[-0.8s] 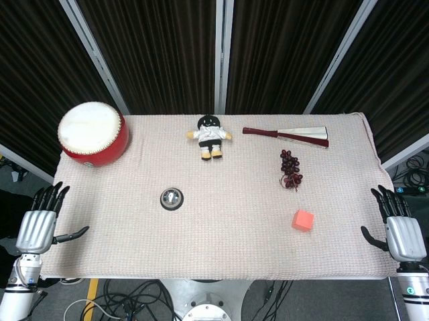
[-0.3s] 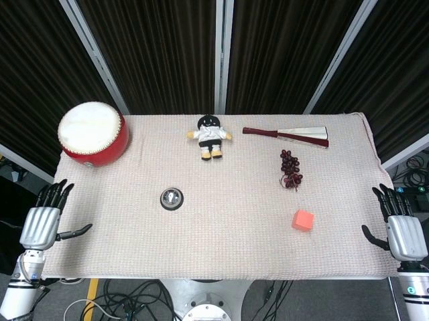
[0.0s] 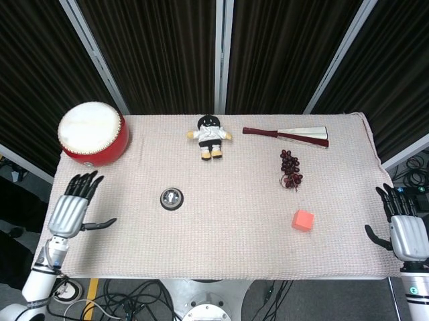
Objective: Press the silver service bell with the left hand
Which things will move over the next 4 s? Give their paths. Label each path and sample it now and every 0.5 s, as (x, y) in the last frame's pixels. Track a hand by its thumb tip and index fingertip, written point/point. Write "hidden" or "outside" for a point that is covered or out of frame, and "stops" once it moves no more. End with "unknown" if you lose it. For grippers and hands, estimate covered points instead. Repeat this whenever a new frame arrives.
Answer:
left robot hand: (116, 219)/(103, 177) (170, 220)/(169, 179) (191, 216)/(188, 177) (194, 217)/(189, 181) (195, 221)/(191, 185) (195, 221)/(192, 185) (195, 221)/(192, 185) (194, 223)/(191, 187) (193, 224)/(191, 188)

